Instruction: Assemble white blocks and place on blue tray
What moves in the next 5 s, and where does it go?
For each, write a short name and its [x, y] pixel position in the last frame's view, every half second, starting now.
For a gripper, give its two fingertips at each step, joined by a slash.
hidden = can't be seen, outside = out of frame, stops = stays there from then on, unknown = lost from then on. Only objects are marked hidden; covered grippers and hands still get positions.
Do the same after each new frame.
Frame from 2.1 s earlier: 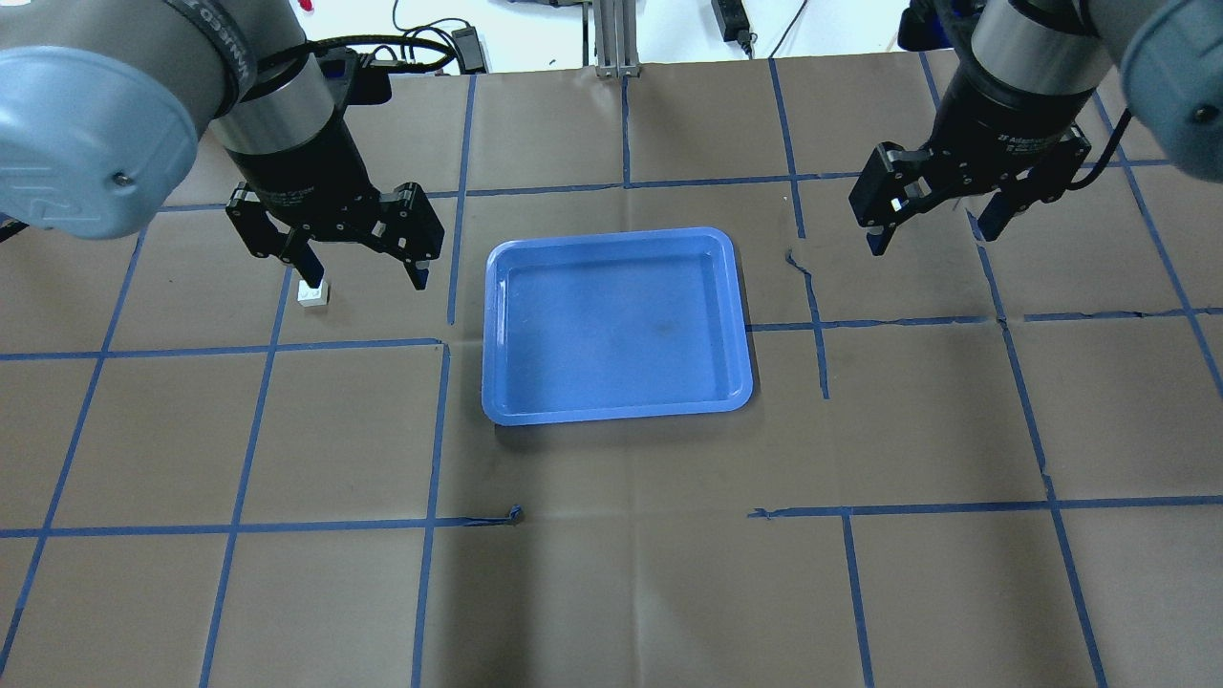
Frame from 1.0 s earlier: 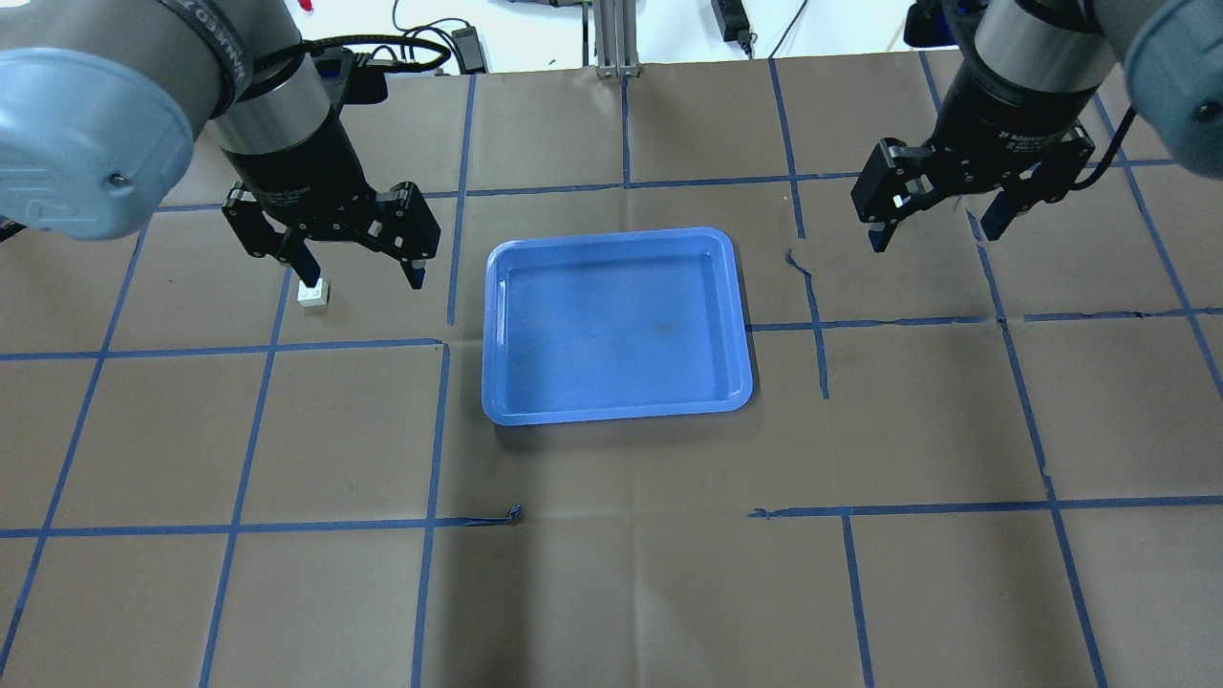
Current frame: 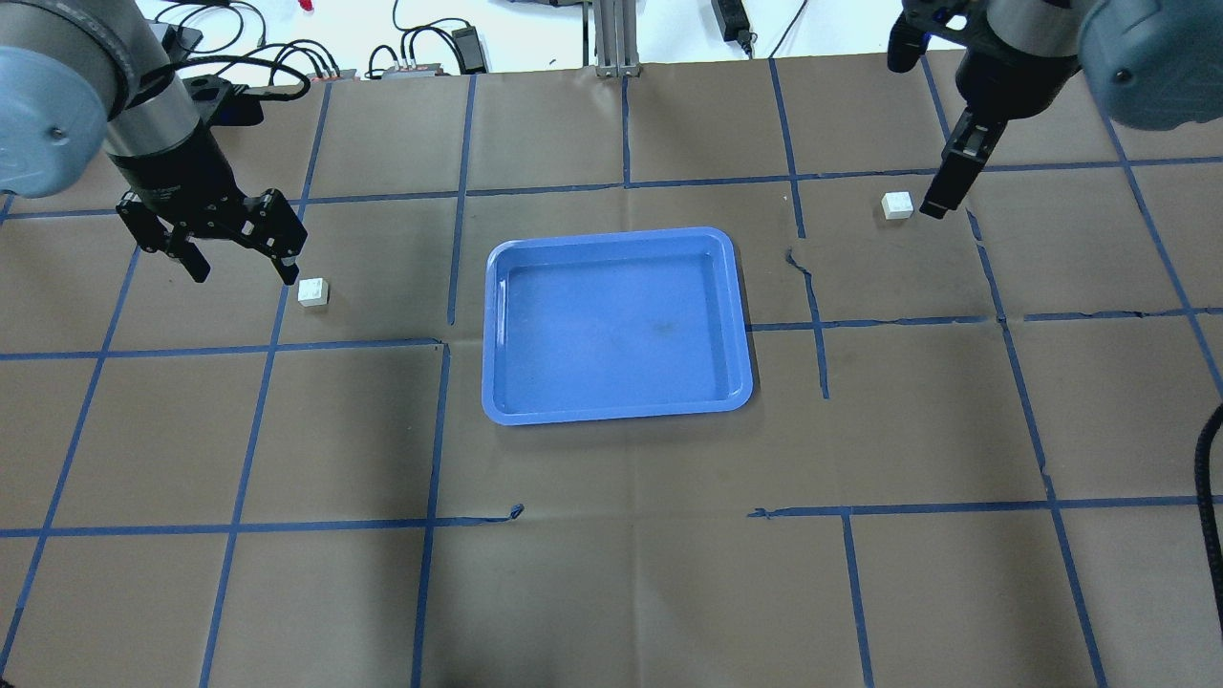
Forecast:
small white block: [313, 292] [313, 292] [313, 292] [313, 292] [313, 292] [313, 292] [313, 292] [311, 289] [376, 285] [496, 302] [559, 324]
small white block: [896, 204] [896, 204] [896, 204] [896, 204] [896, 204] [896, 204] [896, 204] [896, 205] [898, 206] [906, 190] [923, 159]
robot's left gripper: [210, 276]/[290, 279] [224, 256]/[293, 264] [264, 250]/[326, 254] [285, 267]/[341, 271] [288, 287]/[343, 290] [288, 290]/[337, 293] [294, 290]/[331, 292] [300, 287]/[322, 289] [369, 277]/[392, 283] [497, 296]/[516, 310] [556, 316]/[572, 335]
robot's right gripper: [937, 209]/[966, 145] [998, 165]/[984, 100] [989, 134]/[965, 77] [946, 169]/[928, 116] [919, 204]/[904, 154] [917, 229]/[902, 179] [916, 234]/[900, 186] [911, 228]/[899, 190] [907, 221]/[899, 196] [912, 202]/[906, 182] [928, 167]/[922, 147]

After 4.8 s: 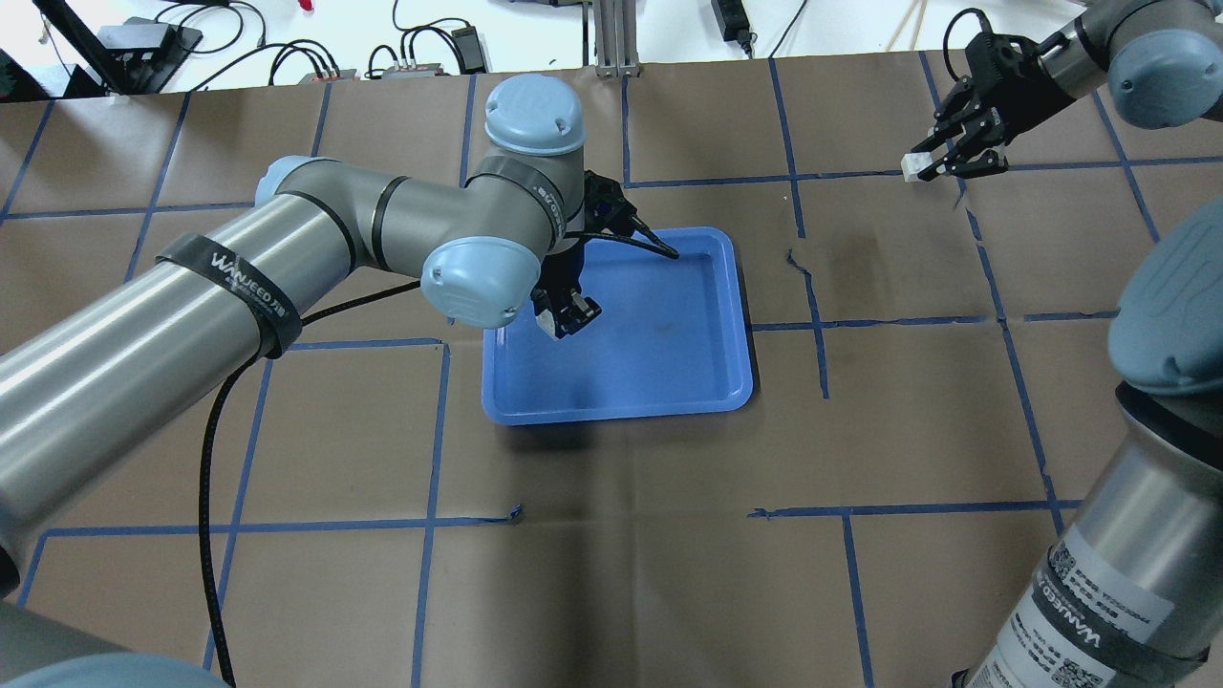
small white block: [550, 321] [574, 328] [579, 329] [584, 331] stops
small white block: [917, 166] [934, 146] [933, 160] [932, 174] [927, 181] [921, 185] [902, 198] [873, 216] [821, 241] [746, 262] [698, 270]
robot's left gripper: [544, 313]/[562, 330] [571, 316]/[579, 338] [582, 312]/[581, 336] [585, 322]/[583, 345] [586, 331]/[585, 354] [588, 321]/[586, 366] [589, 315]/[585, 370] [580, 295]/[577, 354] [560, 286]/[557, 349] [519, 280]/[519, 346] [445, 256]/[463, 324]
robot's right gripper: [923, 177]/[918, 157] [939, 158]/[932, 136] [946, 173]/[938, 150] [940, 187]/[931, 164] [938, 190]/[929, 166] [932, 194]/[923, 171] [913, 207]/[904, 184] [881, 229]/[873, 206] [832, 259]/[826, 235] [741, 275]/[740, 251] [668, 280]/[671, 256]

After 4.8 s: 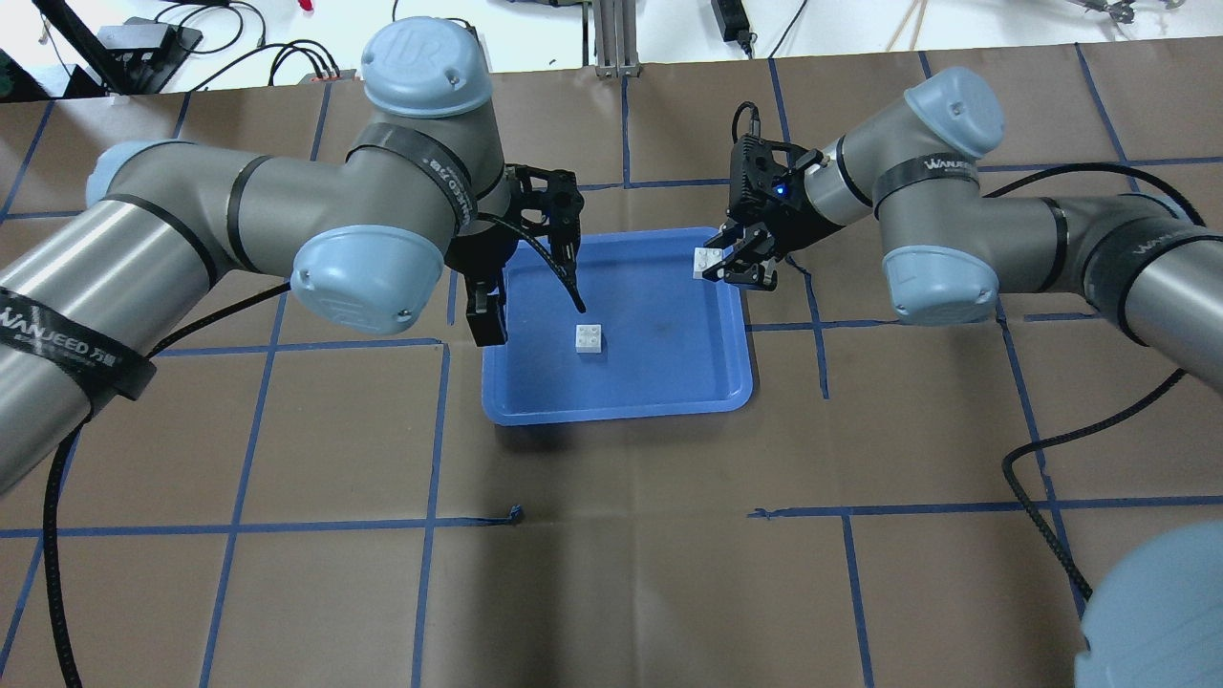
small white block: [709, 262] [678, 285] [647, 308] [622, 326] [618, 330] [615, 335] stops
robot's left gripper: [473, 263]/[482, 331] [397, 249]/[435, 311] [342, 253]/[406, 296] [307, 272]/[390, 289] [299, 262]/[397, 267] [313, 247]/[408, 252] [304, 241]/[396, 239] [286, 233]/[378, 229] stops
robot's right gripper: [691, 276]/[693, 252] [644, 292]/[647, 269] [637, 314]/[639, 291] [624, 339]/[626, 317] [623, 345]/[625, 322] [617, 349]/[618, 326] stops

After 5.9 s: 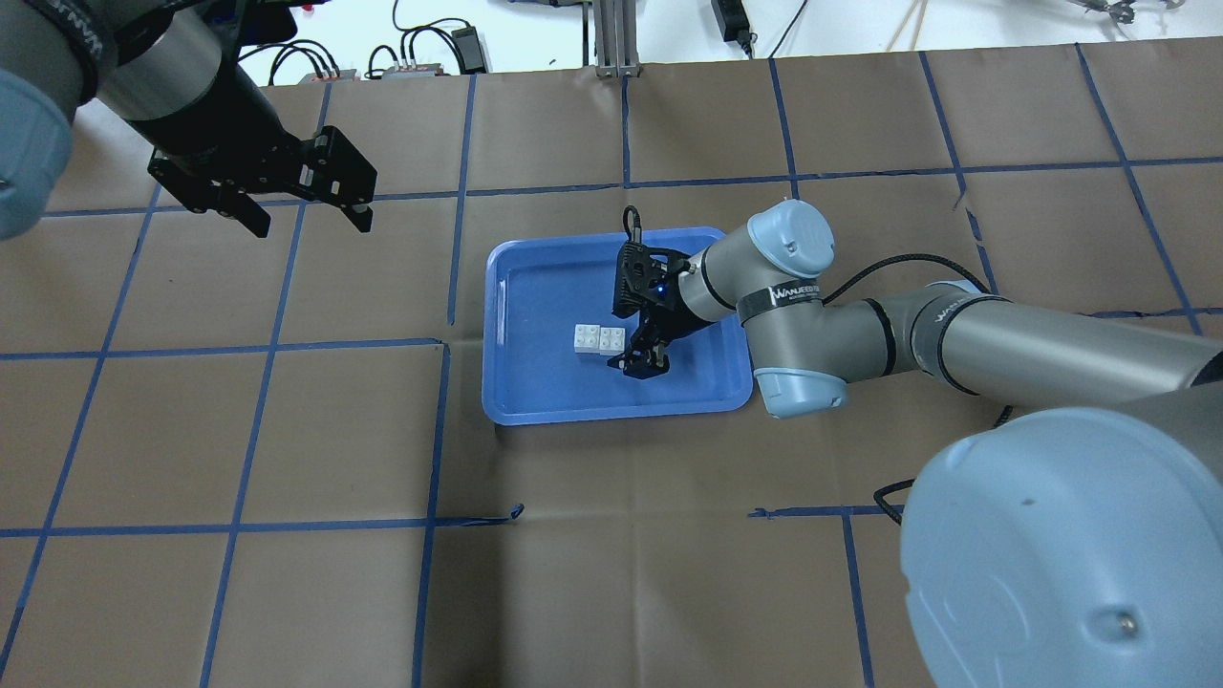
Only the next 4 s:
robot's right gripper: [616, 360]/[619, 320] [619, 353]/[626, 293] [635, 326]/[644, 266] [720, 296]/[737, 239] [815, 257]/[861, 215] [854, 220]/[942, 206] [826, 214]/[927, 219] [841, 199]/[943, 209] [852, 197]/[954, 208]

